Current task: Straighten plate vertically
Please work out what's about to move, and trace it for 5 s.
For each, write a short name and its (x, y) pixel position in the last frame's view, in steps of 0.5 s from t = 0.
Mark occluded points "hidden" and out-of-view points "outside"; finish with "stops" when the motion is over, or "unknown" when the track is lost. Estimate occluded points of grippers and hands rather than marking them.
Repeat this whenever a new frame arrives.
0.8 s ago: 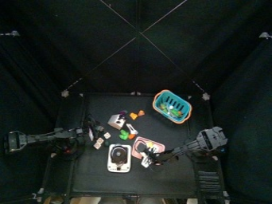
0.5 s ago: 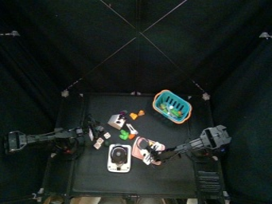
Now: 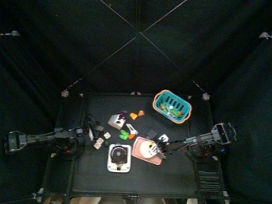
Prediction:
robot's right gripper: (152, 144) (157, 144) (160, 145) stops

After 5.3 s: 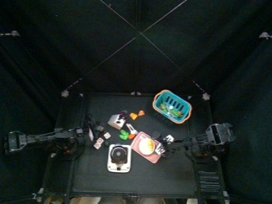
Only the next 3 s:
pink rectangular plate: (147, 147) (152, 144) (156, 143) (156, 141) stops
white bowl with yellow food: (147, 146) (151, 142) (155, 142) (154, 139) stops
robot's right gripper: (160, 144) (164, 142) (169, 143) (168, 146) (168, 148) (165, 151) (166, 152)

